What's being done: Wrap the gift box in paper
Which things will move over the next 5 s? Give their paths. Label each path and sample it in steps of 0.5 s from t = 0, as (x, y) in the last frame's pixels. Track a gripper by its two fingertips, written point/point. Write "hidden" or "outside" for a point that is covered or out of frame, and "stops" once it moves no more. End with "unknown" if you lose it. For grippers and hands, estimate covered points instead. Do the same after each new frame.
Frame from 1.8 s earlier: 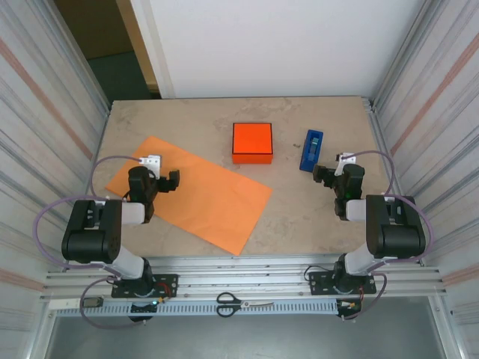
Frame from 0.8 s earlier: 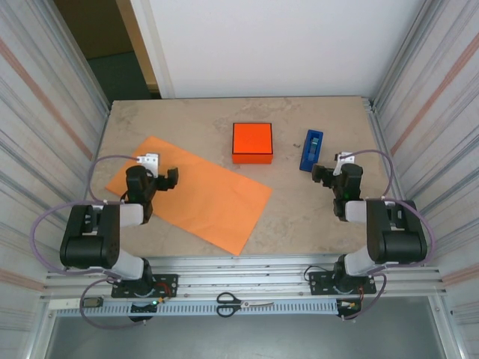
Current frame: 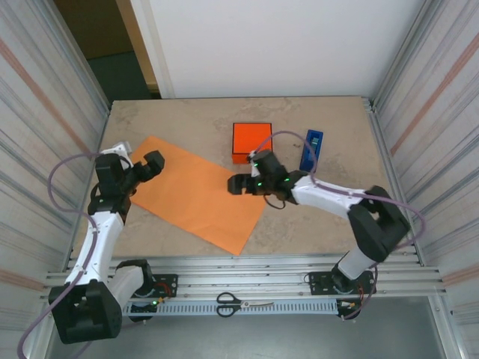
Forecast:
orange wrapping paper: (192, 192) (195, 194) (224, 200) (236, 203) (234, 203) (228, 204) stops
robot's left gripper: (137, 165)/(159, 155) (152, 174)/(170, 163) (182, 179)/(198, 170) (193, 185)/(209, 176) (185, 209)/(203, 200) (176, 221)/(194, 209) (178, 197)/(195, 187) (182, 210)/(197, 199) (191, 173)/(207, 163) (218, 145)/(231, 135) (231, 148)/(242, 138)
robot's right gripper: (230, 185)/(250, 184) (225, 212)/(240, 211) (268, 209)/(284, 211) (273, 201)/(288, 207) (279, 197)/(293, 204) (274, 191)/(288, 197) (268, 190)/(285, 194) (269, 193)/(284, 197) (263, 163)/(282, 169) (262, 134)/(279, 145) (256, 138)/(270, 149)

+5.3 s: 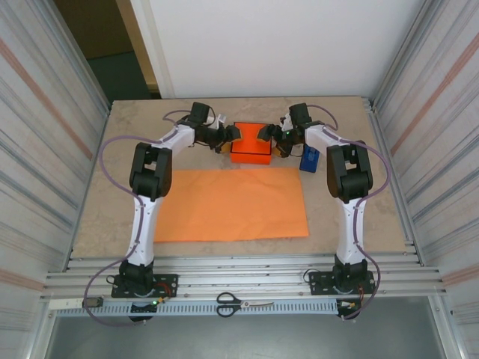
red-orange gift box: (251, 143) (243, 156) (235, 170) (229, 187) (226, 194) (224, 197) (223, 201) (222, 202) (222, 203) (222, 201) (222, 197)
robot's left gripper: (234, 147)/(242, 139) (230, 151)/(238, 143) (214, 166)/(224, 158) (206, 190)/(217, 183) (207, 200)/(217, 194) (203, 205)/(214, 200) (202, 208)/(214, 203) (201, 210)/(213, 205) (186, 197)/(201, 189) (179, 198)/(186, 190) (179, 195)/(186, 188)
robot's right gripper: (257, 139)/(269, 150) (255, 139)/(267, 150) (241, 158)/(254, 169) (233, 185)/(247, 193) (233, 194)/(248, 201) (230, 196)/(245, 201) (230, 199)/(244, 205) (228, 202)/(244, 209) (245, 179)/(261, 188) (259, 188)/(267, 192) (260, 180)/(267, 184)

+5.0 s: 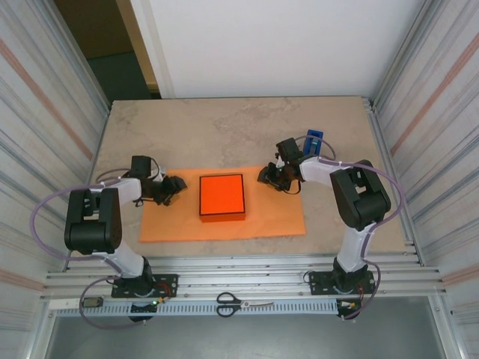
orange wrapping paper: (222, 203) (222, 201) (222, 201) (222, 201) (221, 201) (220, 201) (220, 201) (220, 201) (219, 200) (216, 200) (212, 200)
robot's left gripper: (179, 195)/(186, 188) (177, 181)/(188, 171) (192, 184)/(206, 177) (196, 188)/(210, 181) (199, 186)/(211, 180) (199, 185)/(212, 178) (200, 184)/(212, 177) (197, 181)/(211, 174) (194, 175)/(208, 169) (192, 172)/(207, 165) (195, 171)/(206, 164)
robot's right gripper: (260, 180)/(267, 184) (260, 169)/(272, 175) (287, 191)/(302, 201) (291, 194)/(306, 205) (288, 202)/(302, 212) (285, 199)/(297, 209) (284, 197)/(295, 206) (283, 193)/(293, 201) (285, 192)/(290, 196) (285, 195)/(287, 196) (265, 186)/(267, 186)

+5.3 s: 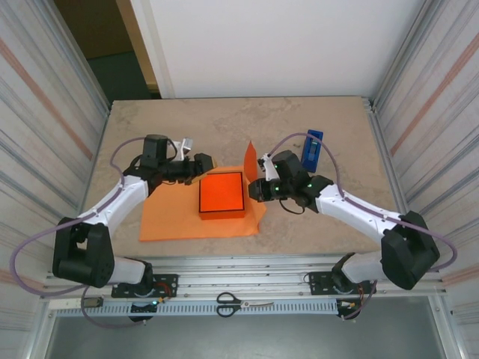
robot's left gripper: (207, 173)/(216, 166) (222, 175)/(231, 168) (228, 177)/(235, 171) (231, 173)/(231, 173) (222, 171)/(222, 171) (218, 176)/(218, 176) (216, 179)/(216, 179) (216, 181)/(216, 181) (212, 182)/(216, 180) (194, 184)/(214, 178) (199, 192)/(215, 187)
robot's right gripper: (247, 190)/(249, 190) (236, 193)/(238, 192) (231, 194)/(233, 194) (228, 195)/(235, 194) (246, 171)/(263, 176) (237, 177)/(255, 186) (235, 185)/(254, 193) (236, 186)/(255, 195) (233, 191)/(253, 199) stops

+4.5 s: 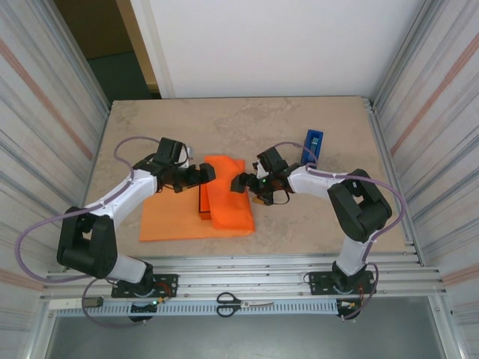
orange wrapping paper: (204, 200) (203, 200) (206, 200) (211, 198) (213, 197) (215, 196) (215, 196) (215, 196) (215, 196) (217, 194) (219, 191)
red-orange gift box: (222, 195) (222, 195) (225, 194) (230, 193) (232, 192) (233, 191) (233, 191) (233, 191) (233, 191) (236, 189) (239, 187)
robot's left gripper: (194, 184)/(213, 177) (199, 192)/(215, 186) (204, 193)/(214, 188) (211, 190)/(220, 186) (214, 189)/(222, 184) (212, 189)/(223, 183) (211, 191)/(225, 185) (213, 191)/(223, 187) (214, 191)/(222, 187) (216, 189)/(224, 185) (221, 186)/(229, 183)
robot's right gripper: (232, 191)/(252, 199) (230, 191)/(250, 200) (230, 189)/(250, 199) (241, 179)/(260, 189) (244, 194)/(264, 202) (237, 200)/(257, 205) (236, 200)/(257, 205) (239, 194)/(260, 201) (268, 149)/(283, 159) (252, 166)/(266, 175) (248, 169)/(264, 178)

